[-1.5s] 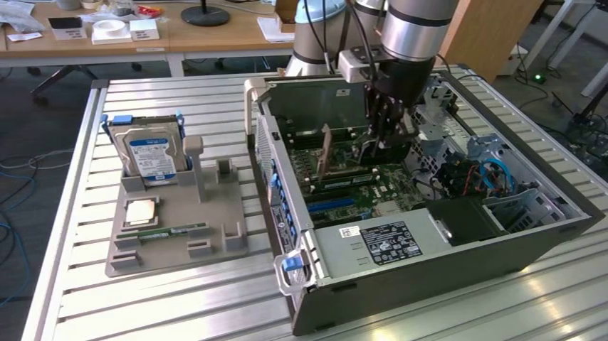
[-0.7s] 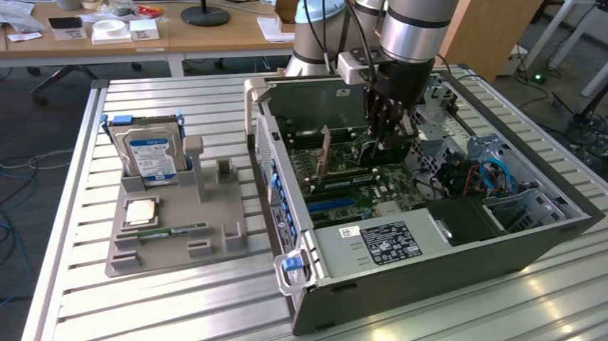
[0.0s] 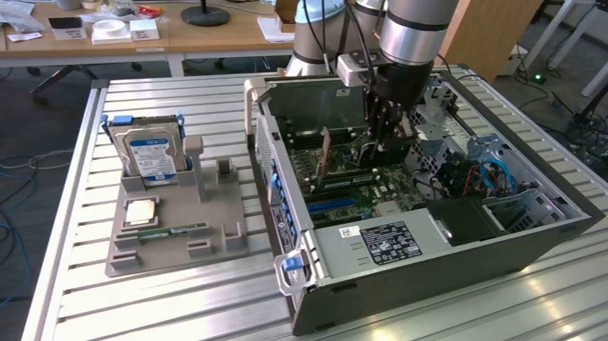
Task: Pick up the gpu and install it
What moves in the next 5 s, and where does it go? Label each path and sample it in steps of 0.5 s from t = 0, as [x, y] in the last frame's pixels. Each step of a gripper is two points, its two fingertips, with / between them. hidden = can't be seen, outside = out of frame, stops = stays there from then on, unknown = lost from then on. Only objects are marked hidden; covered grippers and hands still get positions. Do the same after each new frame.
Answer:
graphics card with metal bracket: [365, 155] [364, 157] [364, 159] [363, 160] [362, 161] [361, 163] [361, 165] stops
gripper: [372, 151]/[376, 157] [372, 153]/[375, 160] [371, 153]/[375, 160] [371, 155]/[375, 161] [371, 156]/[375, 163] [370, 159]/[373, 166] [368, 161]/[372, 168] stops

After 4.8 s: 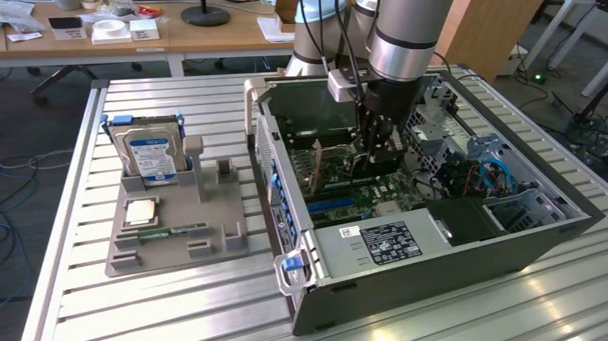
gripper: [365, 162]/[369, 168] [365, 162]/[368, 169] [364, 163]/[368, 170] [363, 165]/[367, 171] [363, 165]/[367, 172] [363, 165]/[367, 172] [363, 165]/[367, 172] [362, 167]/[366, 174] [360, 171]/[363, 177] stops

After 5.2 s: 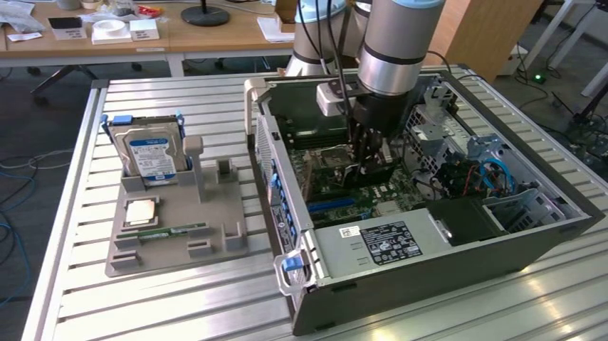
graphics card with metal bracket: [350, 175] [349, 176] [347, 177] [345, 179] [344, 180] [343, 181] stops
gripper: [356, 172]/[360, 179] [356, 174]/[360, 181] [355, 175]/[358, 182] [353, 176]/[356, 183] [350, 178]/[354, 185] [349, 179]/[352, 186] stops

